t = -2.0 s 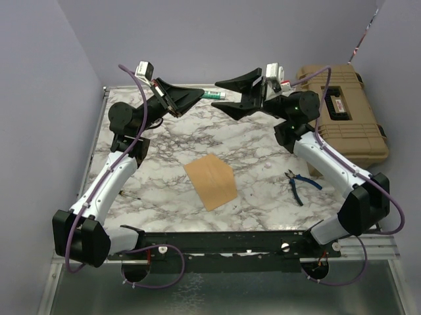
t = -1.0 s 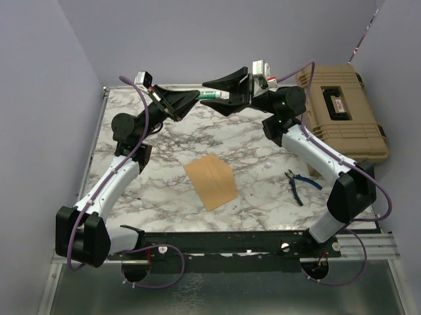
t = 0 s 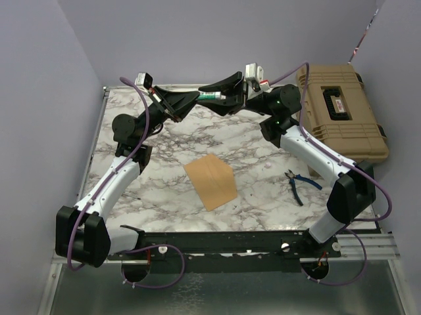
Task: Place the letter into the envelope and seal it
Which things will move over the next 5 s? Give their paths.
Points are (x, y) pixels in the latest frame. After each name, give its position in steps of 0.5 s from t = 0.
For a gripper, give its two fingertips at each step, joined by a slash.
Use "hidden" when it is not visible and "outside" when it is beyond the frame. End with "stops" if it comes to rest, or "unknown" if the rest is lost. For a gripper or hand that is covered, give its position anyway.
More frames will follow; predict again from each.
green and white glue stick: (210, 96) (210, 94) (210, 86) hidden hidden hidden hidden hidden hidden hidden hidden
robot's left gripper: (199, 93)/(199, 92) (200, 94)/(198, 91) (201, 103)/(193, 92) (196, 138)/(200, 133) (197, 166)/(197, 165) (198, 169)/(198, 169) stops
robot's right gripper: (197, 101)/(198, 90) (197, 98)/(197, 93) (203, 84)/(205, 79) (220, 127)/(223, 126) (209, 174)/(212, 172) (209, 176)/(212, 174) (210, 180)/(214, 178) (213, 187)/(216, 185) (210, 178)/(213, 176) (210, 187)/(213, 184) (209, 181)/(212, 179)

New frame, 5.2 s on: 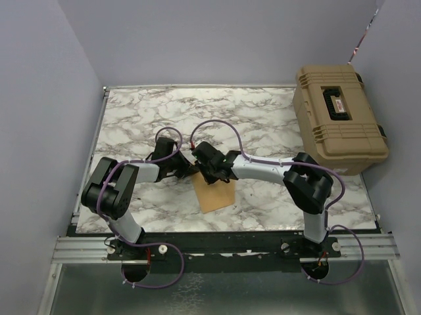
robot's left gripper: (198, 170)/(198, 170) (199, 169)/(199, 169) (199, 169)/(199, 169) (199, 169)/(199, 169) (199, 169)/(199, 169) (199, 169)/(199, 169) (199, 169)/(199, 169) (199, 169)/(199, 169) (199, 168)/(199, 168) (201, 167)/(202, 166) (199, 165)/(203, 162)
robot's right gripper: (208, 178)/(211, 176) (214, 186)/(217, 184) (210, 179)/(213, 177) (211, 176)/(214, 174) (214, 183)/(217, 181) (210, 173)/(213, 171) (211, 178)/(214, 176) (213, 180)/(216, 178) (211, 165)/(214, 163) (243, 167)/(246, 168) (248, 169)/(251, 171)

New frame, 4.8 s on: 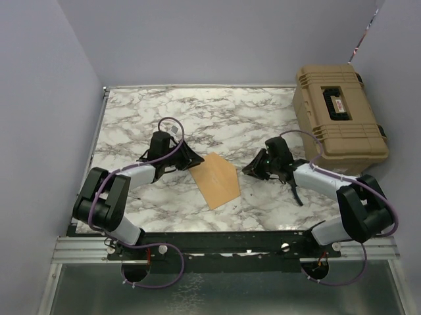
robot's left gripper: (201, 162)/(204, 160) (198, 169)/(202, 166) (197, 171)/(202, 168) (195, 172)/(199, 169) (198, 170)/(199, 169) (202, 176)/(202, 176) (202, 175)/(202, 175) (202, 174)/(202, 174) (202, 174)/(202, 174) (207, 163)/(207, 163) (213, 168)/(213, 168)
robot's right gripper: (245, 170)/(248, 172) (251, 166)/(254, 168) (252, 168)/(259, 175) (262, 171)/(270, 179) (253, 157)/(255, 158) (240, 157)/(240, 158) (232, 165)/(233, 165) (221, 169)/(221, 169) (216, 177)/(217, 177) (216, 178)/(217, 178) (220, 176)/(220, 176)

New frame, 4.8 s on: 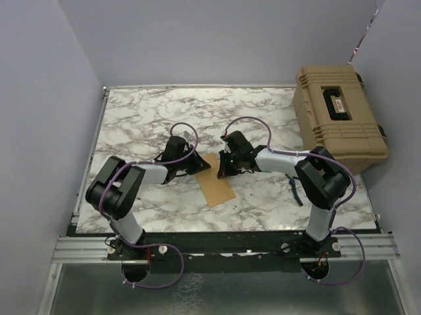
robot's left gripper: (211, 166)/(211, 166) (216, 165)/(216, 165) (216, 166)/(216, 166) (215, 166)/(215, 166) (215, 167)/(215, 167) (214, 167)/(214, 167) (214, 167)/(214, 167) (214, 165)/(215, 165) (215, 150)/(216, 150) (212, 156)/(212, 156) (212, 156)/(212, 156)
robot's right gripper: (219, 176)/(220, 176) (219, 175)/(219, 175) (219, 174)/(219, 174) (215, 170)/(216, 169) (212, 172)/(214, 172) (214, 177)/(215, 176) (219, 183)/(220, 182) (228, 189)/(229, 189) (215, 172)/(216, 172) (210, 167)/(211, 167) (210, 168)/(210, 167)

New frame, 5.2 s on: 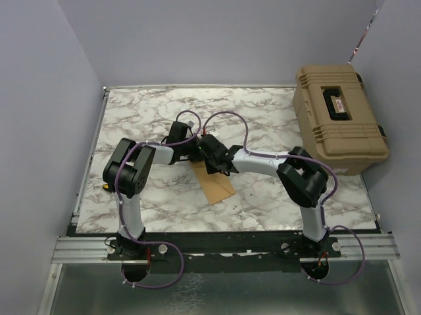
green and white glue stick: hidden hidden hidden hidden (264, 169) (265, 169) (265, 170) (265, 171) (265, 171) (263, 170) (251, 157)
robot's left gripper: (212, 156)/(212, 156) (212, 156)/(212, 156) (213, 156)/(213, 156) (213, 156)/(213, 156) (212, 144)/(217, 141) (194, 142)/(207, 138) (195, 138)/(208, 134) (195, 135)/(207, 131) (195, 136)/(207, 132) (194, 134)/(207, 130) (199, 125)/(213, 124)
robot's right gripper: (210, 170)/(210, 170) (211, 175)/(211, 175) (217, 180)/(217, 180) (232, 190)/(233, 190) (247, 165)/(255, 163) (256, 170)/(263, 164) (256, 172)/(261, 167) (257, 172)/(262, 166) (259, 176)/(265, 169) (261, 174)/(262, 173) (245, 137)/(246, 136)

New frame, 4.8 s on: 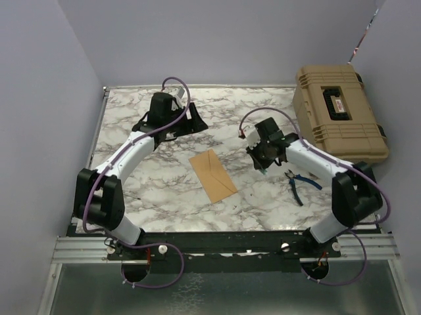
green and white glue stick: (261, 168) (239, 144) (222, 125) (221, 124) (222, 120) (220, 114) (220, 112) (220, 111) (220, 114) (220, 118) (220, 112)
robot's left gripper: (193, 130)/(207, 127) (212, 124)/(222, 128) (221, 127)/(224, 132) (224, 128)/(225, 130) (225, 125)/(225, 125) (224, 120)/(224, 120) (224, 119)/(224, 119) (223, 117)/(224, 118) (221, 114)/(225, 115) (224, 113)/(225, 113) (225, 104)/(226, 104)
robot's right gripper: (257, 166)/(258, 165) (230, 124)/(231, 123) (219, 121)/(220, 120) (219, 121)/(219, 120) (222, 126)/(227, 120) (218, 132)/(223, 128) (217, 127)/(221, 124) (219, 124)/(220, 123) (219, 127)/(220, 126) (216, 129)/(219, 127) (220, 123)/(220, 122)

